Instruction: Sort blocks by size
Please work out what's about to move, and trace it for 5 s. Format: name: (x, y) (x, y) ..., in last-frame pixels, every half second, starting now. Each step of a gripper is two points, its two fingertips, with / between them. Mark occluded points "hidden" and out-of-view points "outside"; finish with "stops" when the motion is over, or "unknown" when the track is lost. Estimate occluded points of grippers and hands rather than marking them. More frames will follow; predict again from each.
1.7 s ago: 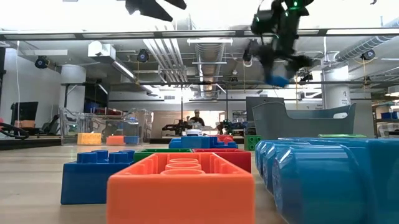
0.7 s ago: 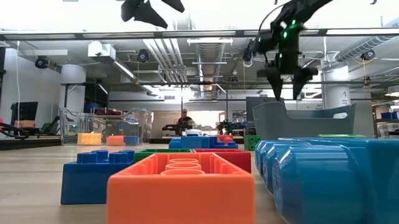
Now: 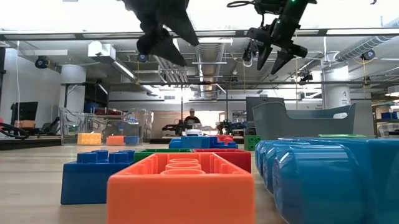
large blue block: (194, 144) (194, 144) (194, 144) (188, 144) (160, 144) stops
left gripper: (185, 65)/(198, 45) (190, 95)/(211, 79) (195, 124)/(224, 114) (204, 136)/(208, 132) (157, 97)/(168, 93) (154, 101)/(176, 96) (152, 105)/(183, 99) (152, 111)/(184, 106) (154, 114)/(185, 110) (151, 120)/(185, 117) (145, 129)/(182, 128)
right gripper: (258, 70)/(272, 74) (258, 74)/(270, 77) (257, 77)/(267, 80) stops

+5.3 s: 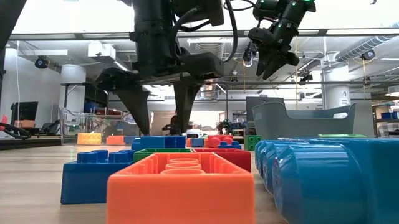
large blue block: (160, 144) (165, 133) (156, 131) hidden hidden hidden hidden hidden hidden hidden hidden
left gripper: (147, 134)/(183, 133) (148, 148)/(186, 148) (150, 141)/(177, 147) outside outside outside outside outside outside outside outside
right gripper: (257, 75)/(264, 79) (257, 76)/(264, 80) (257, 76)/(264, 80) (244, 29)/(247, 23) outside outside outside outside outside outside outside

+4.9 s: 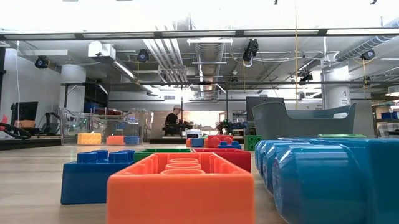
large blue block: hidden hidden hidden (282, 105) (293, 112) (305, 120) hidden hidden hidden hidden hidden
right gripper: outside outside outside (281, 105)/(290, 103) (279, 104)/(287, 103) (261, 85)/(268, 85) (238, 57)/(244, 58) outside outside outside outside

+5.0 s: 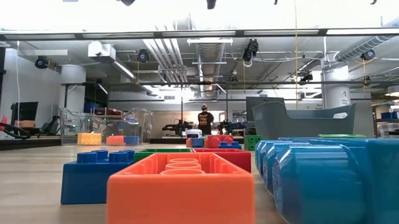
left gripper: outside outside outside outside outside outside outside (145, 2)/(147, 1) (139, 5)/(141, 1) (131, 9)/(133, 1) outside
right gripper: outside outside outside outside outside outside outside (198, 32)/(201, 35) (198, 57)/(201, 60) (198, 88)/(201, 90) (206, 83)/(209, 85)

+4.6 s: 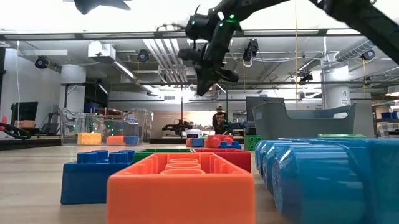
left gripper: (130, 9)/(132, 1) outside outside outside outside outside outside (188, 21)/(191, 19) (163, 6)/(165, 4) outside outside
right gripper: (198, 94)/(201, 96) (208, 81)/(211, 83) (218, 67)/(221, 70) (228, 54)/(231, 57) (200, 57)/(203, 60) (189, 55)/(191, 58) (188, 50)/(190, 53) (187, 45)/(189, 48) (213, 65)/(216, 68) (222, 91)/(226, 93) (239, 89)/(243, 91)

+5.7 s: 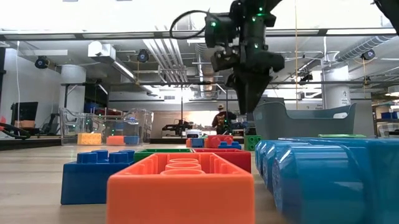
small green block: (252, 143) (252, 143) (251, 143) (188, 41) hidden hidden hidden hidden hidden hidden (124, 58)
right gripper: (243, 114)/(251, 113) (251, 136)/(261, 141) (249, 147)/(252, 149) (182, 39)/(188, 43) outside outside outside outside outside outside (176, 16)/(180, 16)

